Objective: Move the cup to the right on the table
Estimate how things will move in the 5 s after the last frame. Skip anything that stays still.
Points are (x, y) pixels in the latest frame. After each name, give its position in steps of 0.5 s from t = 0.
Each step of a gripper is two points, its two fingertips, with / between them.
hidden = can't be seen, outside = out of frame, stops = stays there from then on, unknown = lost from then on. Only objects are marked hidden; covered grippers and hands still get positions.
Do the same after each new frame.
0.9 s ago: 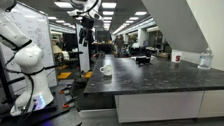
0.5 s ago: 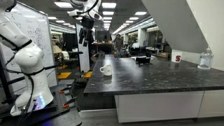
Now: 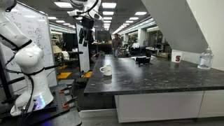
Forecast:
white mug: (107, 70) (107, 70) (107, 70) (107, 70) (107, 70) (107, 70) (107, 70) (107, 70) (109, 69) (111, 68) (115, 69)
gripper: (85, 47)/(81, 44) (87, 47)/(82, 45) (101, 53)/(94, 51) (110, 59)/(102, 57) (110, 62)/(103, 60) (111, 67)/(104, 65) (113, 68)/(107, 66) (113, 71)/(108, 69) (112, 71)/(110, 71) (113, 70)/(112, 70) (121, 67)/(121, 67)

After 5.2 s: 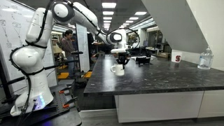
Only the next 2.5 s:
white mug: (119, 70) (116, 74) (115, 78) (114, 78) stops
gripper: (124, 69)/(123, 69) (122, 74)/(122, 74) (120, 77)/(120, 77) (119, 77)/(119, 77) (121, 77)/(116, 76) (118, 71)/(108, 70)

